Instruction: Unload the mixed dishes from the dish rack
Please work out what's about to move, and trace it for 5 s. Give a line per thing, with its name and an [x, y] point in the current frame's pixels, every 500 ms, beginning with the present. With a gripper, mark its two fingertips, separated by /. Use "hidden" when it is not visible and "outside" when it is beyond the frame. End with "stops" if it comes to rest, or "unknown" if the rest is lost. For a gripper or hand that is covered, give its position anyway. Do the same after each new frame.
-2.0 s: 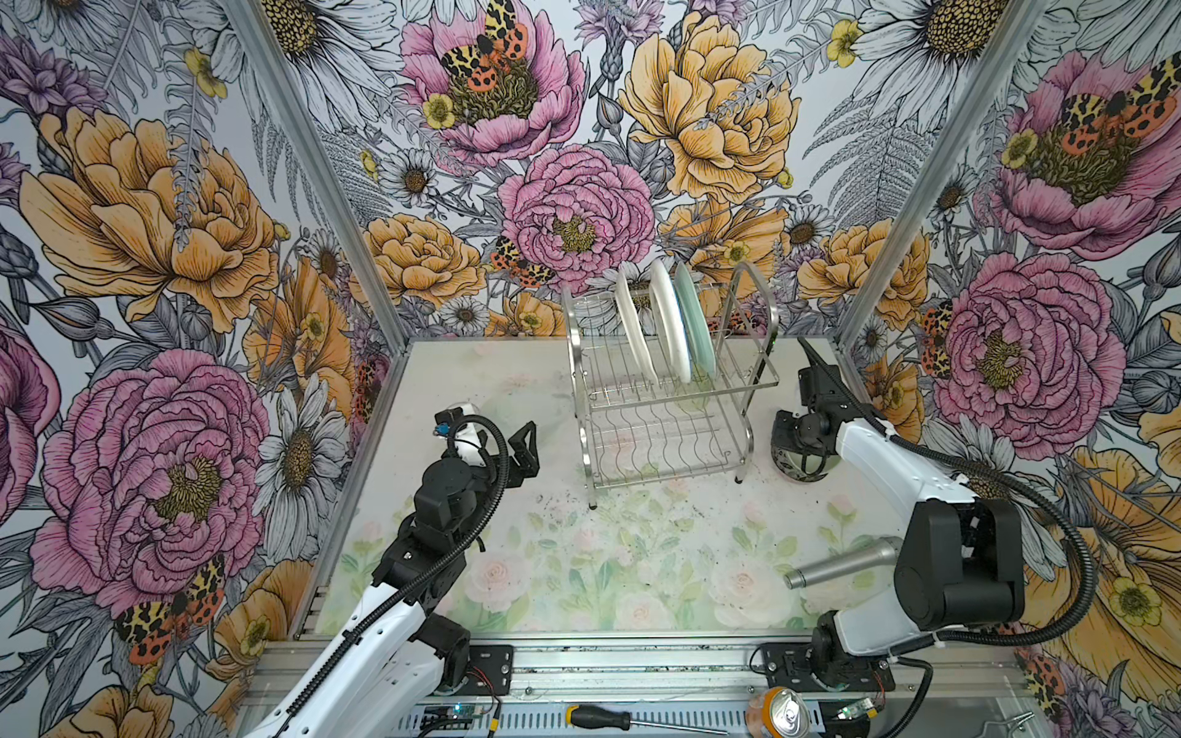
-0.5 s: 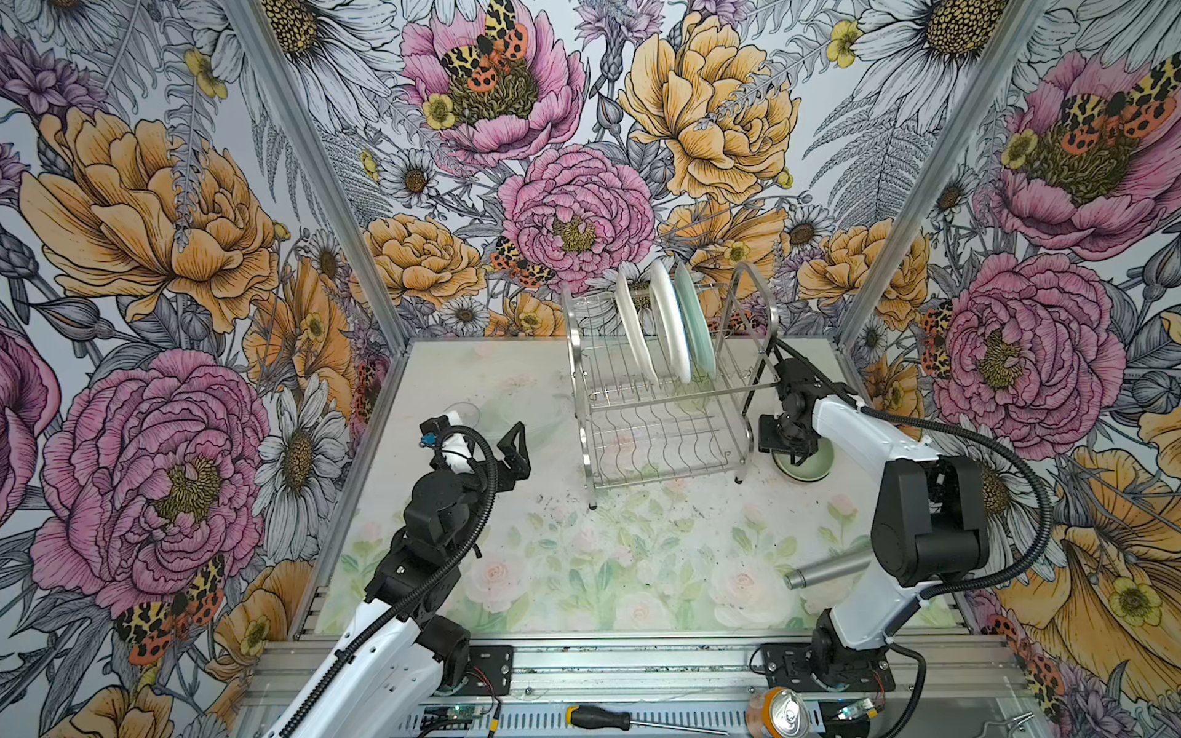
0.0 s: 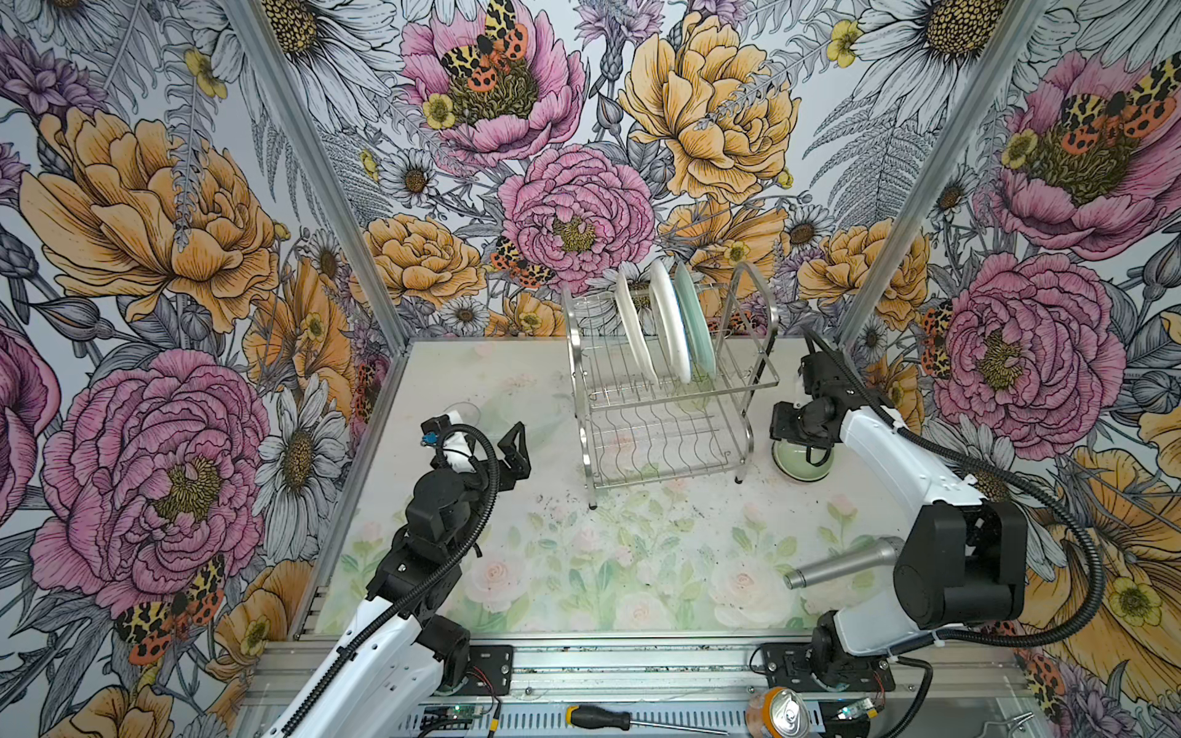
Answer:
robot's right gripper: [771, 429]/[799, 435] [776, 444]/[807, 451] [769, 453]/[799, 457] [713, 456]/[739, 449] [674, 452]/[713, 438] [666, 431]/[708, 419] [669, 414]/[711, 405] [668, 404]/[709, 395] stops

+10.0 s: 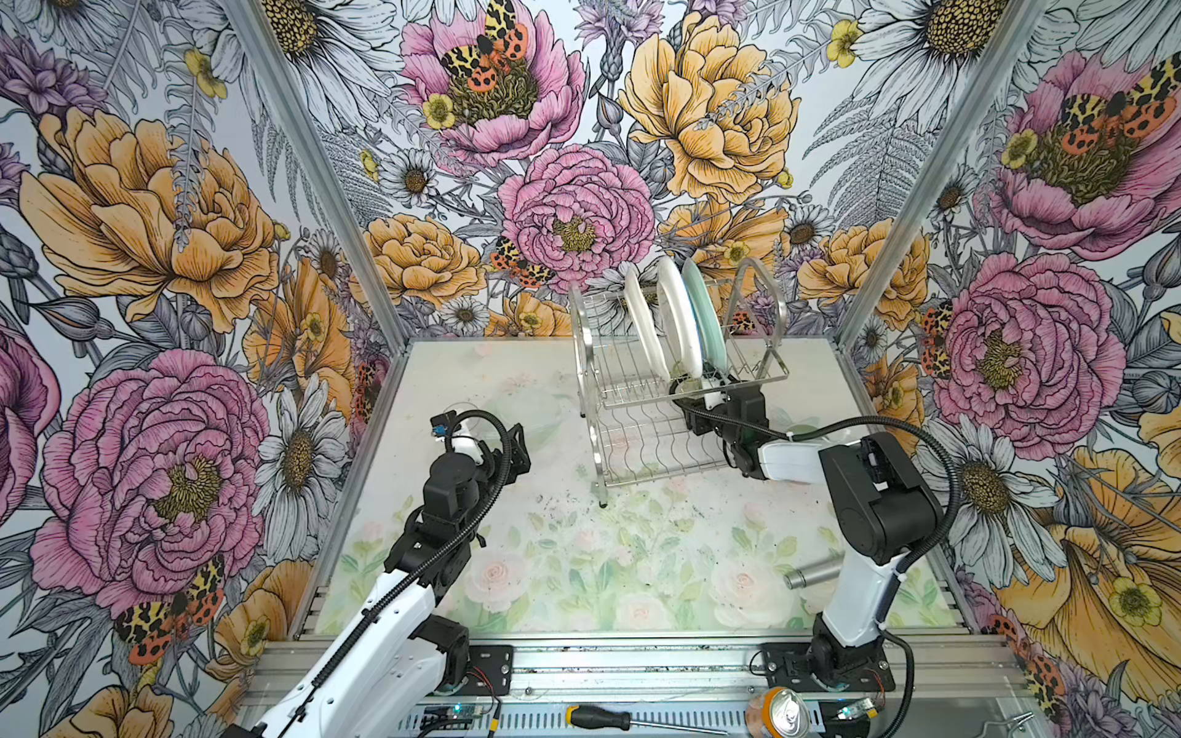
translucent green cup: [685, 391] [685, 391] [685, 391] [683, 389] [677, 387] [675, 386] [674, 386] [675, 389] [675, 391] [674, 402] [668, 410]
robot's right gripper: [679, 399]/[703, 391] [671, 404]/[699, 393] [669, 401]/[702, 386] [666, 395]/[701, 379] [657, 394]/[690, 375] [655, 391]/[687, 373] [658, 390]/[686, 375] [659, 390]/[684, 376] [658, 399]/[682, 384] [656, 418]/[680, 402] [662, 434]/[686, 417]

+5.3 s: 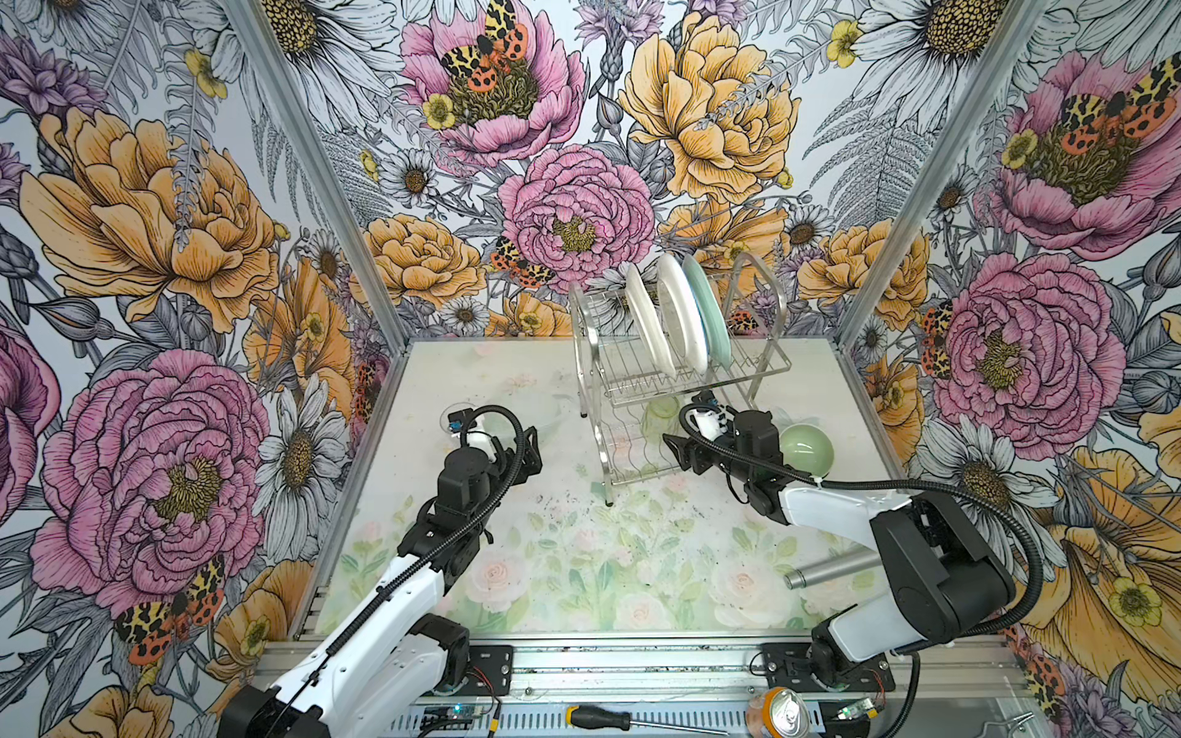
translucent green cup: [664, 415] [662, 415] [662, 412] [663, 412] [668, 417] [677, 424] [685, 438] [695, 447] [699, 451] [695, 451] [689, 449]
robot's left gripper: [490, 441]/[534, 430] [490, 440]/[534, 429] [490, 442]/[534, 431] [488, 443]/[534, 432] [488, 445]/[534, 434] [492, 439]/[538, 430] [522, 442]/[566, 439] [567, 450]/[609, 458] [600, 457]/[640, 469] [620, 458]/[654, 466] [643, 460]/[669, 468]
robot's right gripper: [664, 436]/[692, 419] [651, 427]/[683, 406] [640, 416]/[671, 395] [642, 409]/[665, 393] [647, 417]/[670, 400] [658, 419]/[683, 402] [675, 425]/[701, 411] [694, 428]/[716, 421] [704, 430]/[720, 426] [701, 429]/[714, 424] [695, 428]/[705, 424]

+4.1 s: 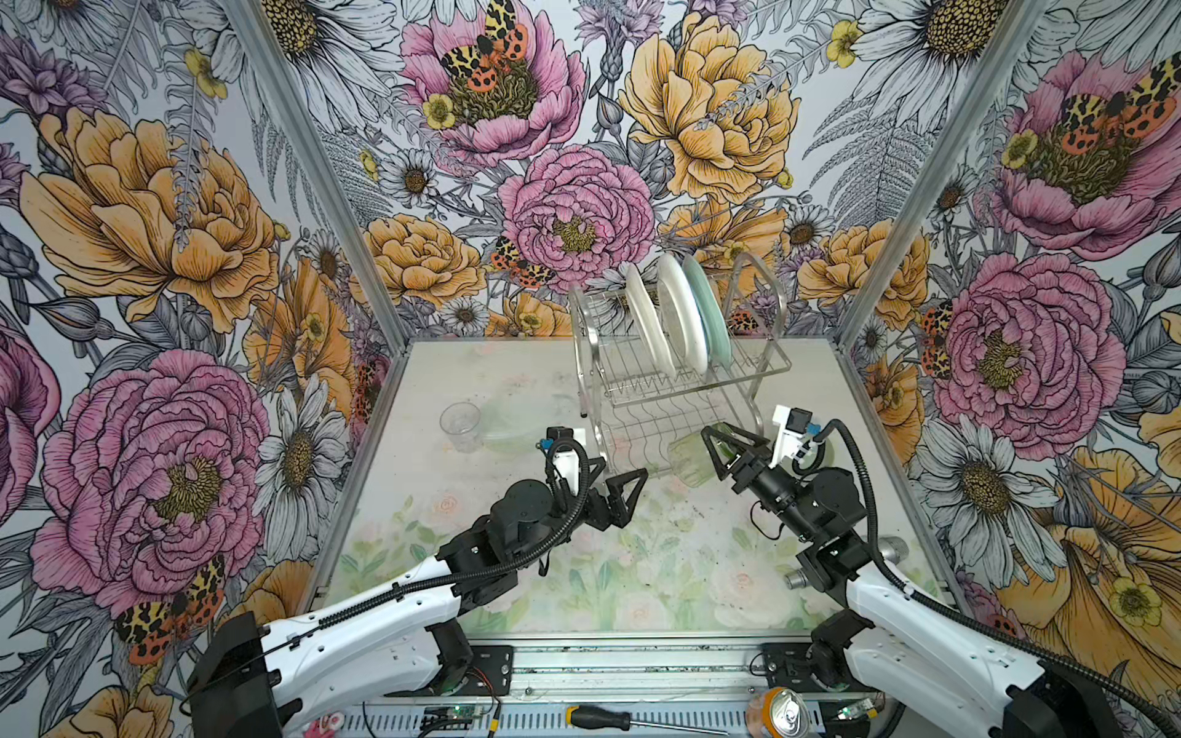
translucent green cup: [699, 452] [694, 451] [688, 449] [682, 448] [679, 448] [674, 447] [661, 449] [635, 450] [590, 452] [530, 446] [511, 422]
robot's left gripper: [605, 460]/[645, 472] [624, 458]/[657, 467] [647, 460]/[671, 468] [663, 459]/[680, 466] [668, 455]/[677, 460] [670, 454]/[673, 457] [663, 460]/[665, 460] [651, 464]/[652, 465] [599, 465]/[601, 465] [550, 463]/[553, 463] [514, 424]/[516, 423]
robot's right gripper: [704, 430]/[719, 426] [700, 428]/[712, 424] [693, 429]/[703, 425] [685, 429]/[694, 424] [686, 427]/[693, 421] [687, 423]/[691, 418] [679, 433]/[688, 424] [685, 435]/[696, 422] [688, 436]/[707, 421] [691, 434]/[715, 419] [702, 440]/[730, 428]

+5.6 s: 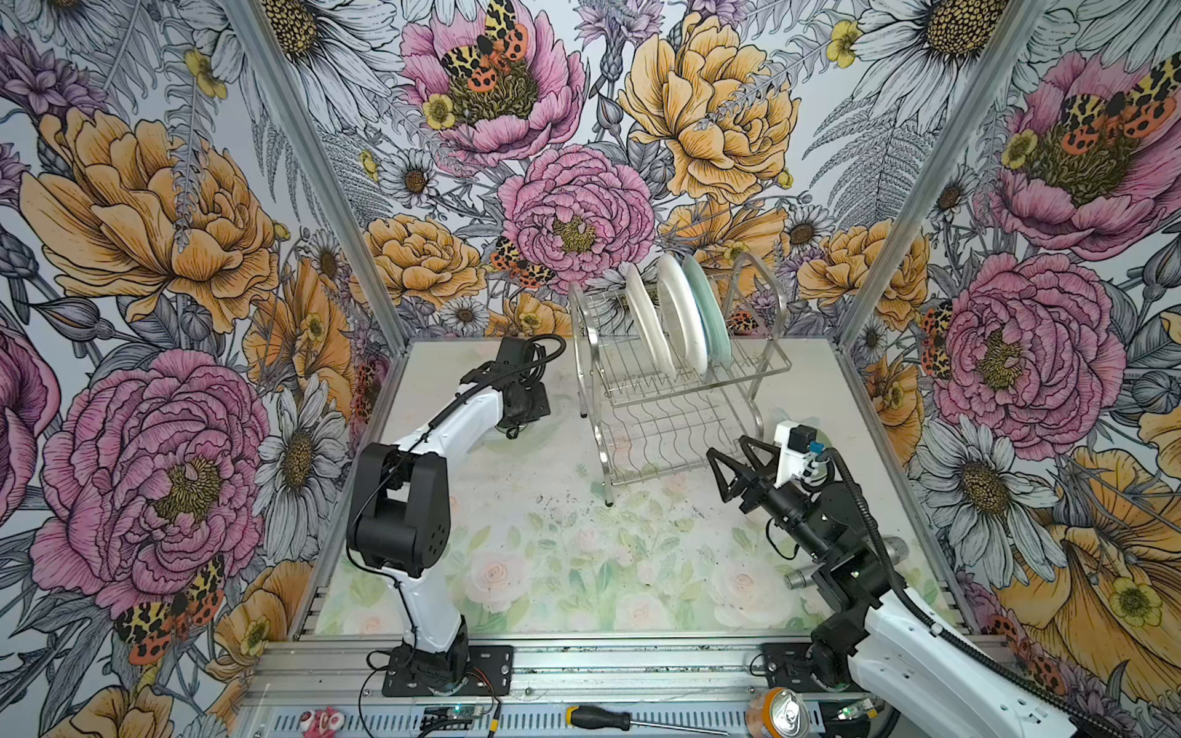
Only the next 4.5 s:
robot's left gripper: [533, 411]/[535, 410] [537, 410]/[540, 410] [525, 400]/[547, 397] [503, 373]/[542, 370] [505, 369]/[550, 367] [493, 390]/[539, 385] [495, 401]/[541, 393] [501, 394]/[547, 386] stops
robot's right gripper: [710, 451]/[741, 439] [711, 451]/[743, 441] [711, 446]/[745, 436] [716, 428]/[751, 415] [720, 407]/[757, 395] [721, 397]/[760, 383] [720, 350]/[752, 339] [717, 352]/[741, 345] [714, 349]/[732, 344] [709, 342]/[725, 338]

